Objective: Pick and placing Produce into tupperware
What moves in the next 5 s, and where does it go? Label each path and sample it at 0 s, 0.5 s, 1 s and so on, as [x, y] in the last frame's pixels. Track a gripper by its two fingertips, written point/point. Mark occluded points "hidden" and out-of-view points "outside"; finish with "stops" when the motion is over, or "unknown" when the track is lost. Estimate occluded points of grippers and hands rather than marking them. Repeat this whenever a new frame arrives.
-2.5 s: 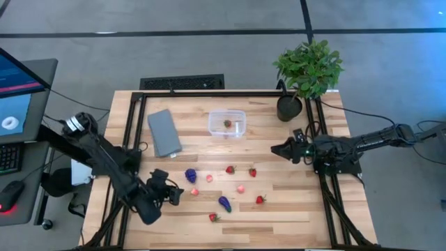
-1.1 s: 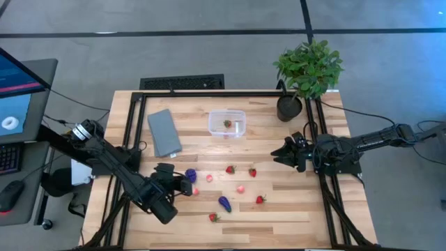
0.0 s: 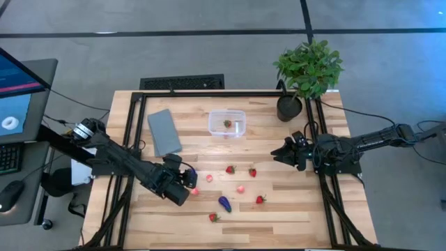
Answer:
robot's left gripper: [178, 170]/[190, 173] [177, 173]/[193, 174] [181, 172]/[196, 173] [184, 168]/[199, 170] [183, 170]/[198, 172] [184, 168]/[199, 171] [184, 172]/[199, 174] [186, 173]/[200, 175] [186, 173]/[199, 175] [187, 174]/[197, 175] [191, 169]/[201, 170]

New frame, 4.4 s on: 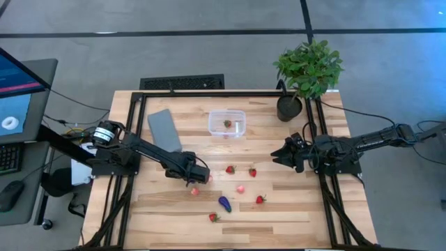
robot's left gripper: [187, 174]/[197, 175] [189, 171]/[199, 173] [205, 151]/[215, 154] [212, 125]/[221, 129] [217, 108]/[226, 112] [218, 106]/[225, 112] [219, 113]/[226, 119] [217, 115]/[224, 122] [218, 116]/[225, 123] [226, 109]/[233, 118] [219, 122]/[224, 134]
robot's right gripper: [273, 160]/[271, 154] [273, 160]/[271, 154] [273, 160]/[271, 154] [273, 160]/[271, 154] [272, 159]/[271, 154] [272, 158]/[271, 153] [272, 159]/[271, 154] [273, 160]/[271, 155] [273, 160]/[271, 155] [273, 160]/[271, 155] [275, 172]/[274, 165]

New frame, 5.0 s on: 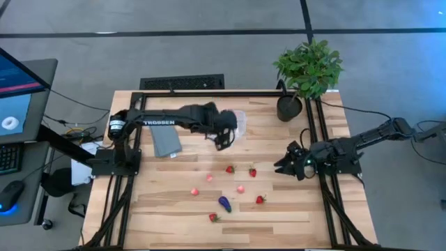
robot's left gripper: [219, 122]/[224, 134] [190, 137]/[198, 149] [172, 157]/[182, 167] [164, 154]/[175, 163] [160, 142]/[170, 151] [155, 139]/[165, 149] stops
robot's right gripper: [275, 172]/[274, 165] [274, 169]/[273, 161] [264, 174]/[267, 165] [259, 179]/[263, 169] [250, 175]/[257, 167] [251, 172]/[260, 167] [252, 173]/[262, 170] [249, 175]/[260, 172] [247, 175]/[257, 172] stops

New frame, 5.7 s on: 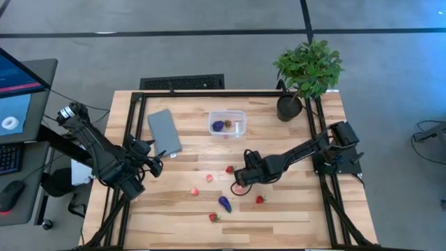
robot's right gripper: [246, 172]/[252, 170] [243, 170]/[249, 168] [240, 162]/[246, 160] [235, 138]/[242, 137] [230, 119]/[236, 117] [232, 110]/[238, 109] [230, 113]/[237, 112] [223, 120]/[228, 119] [220, 120]/[227, 119] [224, 123]/[232, 119] [241, 155]/[248, 147]

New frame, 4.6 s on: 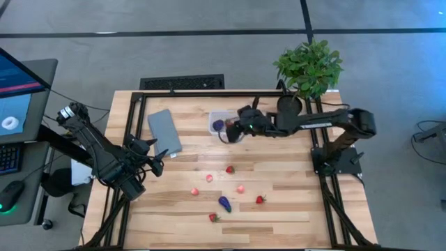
robot's right gripper: [227, 127]/[235, 122] [244, 163]/[250, 154] [260, 194]/[264, 183] [267, 200]/[269, 189] [265, 204]/[264, 192] stops

